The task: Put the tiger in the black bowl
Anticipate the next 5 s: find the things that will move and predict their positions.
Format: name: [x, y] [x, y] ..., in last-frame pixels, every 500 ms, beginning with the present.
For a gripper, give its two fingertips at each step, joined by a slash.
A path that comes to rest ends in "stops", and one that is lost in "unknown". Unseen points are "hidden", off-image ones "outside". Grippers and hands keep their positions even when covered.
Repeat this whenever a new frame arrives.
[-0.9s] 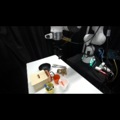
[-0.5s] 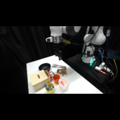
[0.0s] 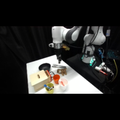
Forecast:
brown plush tiger: [62, 71] [62, 71] [62, 71] [62, 71] [60, 69] [58, 66] [55, 63] [48, 61] [45, 61] [45, 64] [45, 67]
gripper: [58, 59]/[59, 63] [60, 63]/[61, 67] [61, 66]/[62, 71] [62, 70]/[63, 73] [62, 71]/[62, 73] [62, 69]/[63, 70] [56, 63]/[56, 64] [49, 61]/[48, 62] [46, 61]/[45, 62] [46, 63]/[45, 64] [46, 64]/[45, 67]

